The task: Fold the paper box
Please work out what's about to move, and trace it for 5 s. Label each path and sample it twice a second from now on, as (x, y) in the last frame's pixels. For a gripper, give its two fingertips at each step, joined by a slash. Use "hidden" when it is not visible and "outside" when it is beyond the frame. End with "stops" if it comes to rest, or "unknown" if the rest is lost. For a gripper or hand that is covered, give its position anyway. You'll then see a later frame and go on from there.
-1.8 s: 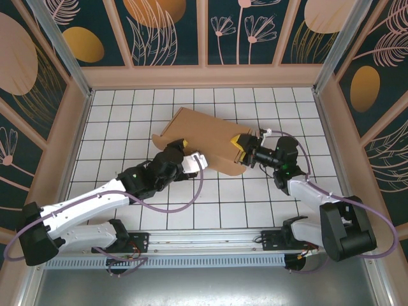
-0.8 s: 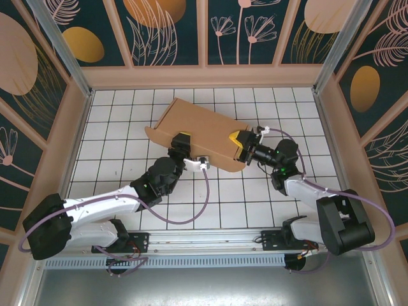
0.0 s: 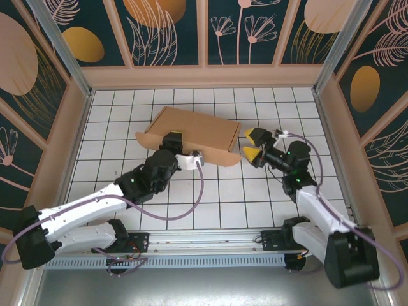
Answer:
brown cardboard box: (191, 135) (201, 148) (206, 167) (211, 173) (212, 170) (212, 168) (211, 168) stops
robot's left gripper: (179, 134)/(182, 144) (187, 146)/(190, 159) (196, 161)/(198, 173) (203, 166)/(203, 178) (204, 162)/(205, 174) (206, 157)/(208, 175) (206, 143)/(212, 168) (193, 122)/(213, 141) (197, 145)/(197, 145) (196, 154)/(196, 154) (195, 154)/(195, 154)
robot's right gripper: (245, 133)/(243, 147) (265, 125)/(274, 136) (255, 126)/(258, 127) (242, 140)/(242, 140) (240, 154)/(240, 154) (239, 155)/(239, 155) (238, 155)/(238, 155) (236, 156)/(236, 156) (235, 156)/(235, 156) (234, 156)/(234, 156) (237, 154)/(242, 155)

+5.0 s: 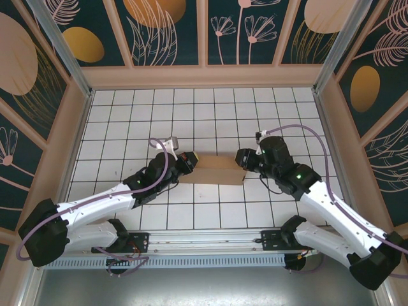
brown cardboard box: (208, 169) (206, 169) (204, 168) (201, 169) (200, 170) (200, 170) (200, 170) (199, 169) (199, 169) (198, 168) (195, 169)
robot's left gripper: (195, 154)/(195, 154) (195, 154)/(195, 154) (193, 153)/(193, 153) (192, 153)/(192, 153) (192, 154)/(193, 154) (192, 154)/(193, 154) (192, 154)/(192, 154) (166, 141)/(166, 141) (153, 150)/(153, 150) (157, 154)/(157, 154) (153, 160)/(153, 160)
robot's right gripper: (237, 154)/(242, 156) (244, 161)/(250, 163) (237, 161)/(241, 163) (235, 161)/(238, 165) (232, 150)/(232, 150) (211, 159)/(212, 159) (210, 164)/(210, 164) (210, 162)/(210, 162) (210, 162)/(210, 162) (209, 162)/(209, 162) (207, 163)/(207, 163)

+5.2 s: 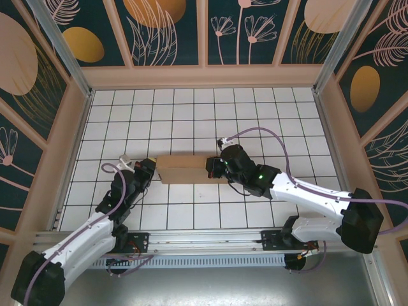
robot's left gripper: (154, 160)/(154, 160) (153, 158)/(153, 158) (149, 153)/(149, 152) (141, 139)/(155, 137) (137, 140)/(152, 151) (151, 155)/(160, 168) (149, 150)/(158, 161) (150, 151)/(156, 158) (153, 154)/(154, 154) stops
robot's right gripper: (206, 162)/(207, 162) (206, 161)/(206, 161) (204, 157)/(209, 157) (213, 141)/(223, 137) (233, 154)/(239, 145) (233, 159)/(238, 148) (235, 163)/(239, 153) (235, 161)/(239, 153) (235, 156)/(238, 150) (244, 149)/(248, 141) (241, 159)/(244, 149)

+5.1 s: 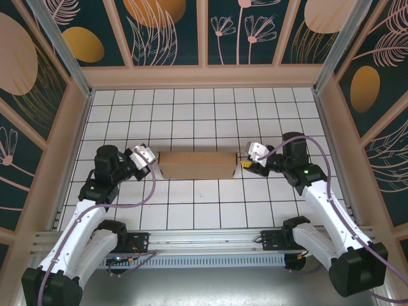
brown cardboard box: (198, 165) (198, 165) (195, 161) (194, 159) (192, 158) stops
robot's right gripper: (241, 161)/(244, 152) (241, 154)/(242, 153) (238, 151)/(238, 151) (234, 150)/(234, 150) (231, 148)/(231, 148) stops

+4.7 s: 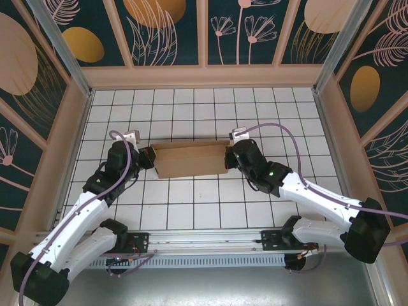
robot's right gripper: (228, 147)/(228, 147) (226, 148)/(227, 148) (227, 150)/(227, 150) (227, 151)/(227, 151) (228, 155)/(228, 155) (227, 157)/(228, 157) (227, 158)/(230, 157) (223, 157)/(236, 153) (232, 137)/(246, 135) (231, 126)/(246, 127) (222, 134)/(237, 134)

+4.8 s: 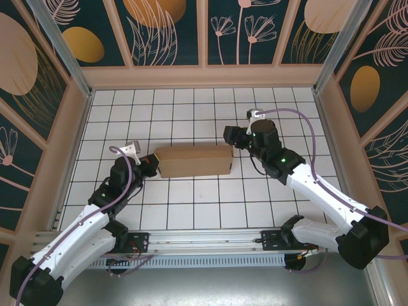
robot's left gripper: (155, 156)/(155, 156) (155, 157)/(155, 157) (151, 168)/(158, 166) (138, 159)/(146, 156) (138, 147)/(153, 141) (143, 150)/(155, 142) (149, 156)/(158, 149) (151, 153)/(158, 148) (150, 155)/(158, 150) (153, 157)/(157, 153) (150, 158)/(155, 154)
robot's right gripper: (227, 128)/(243, 129) (223, 147)/(236, 147) (223, 149)/(234, 149) stops

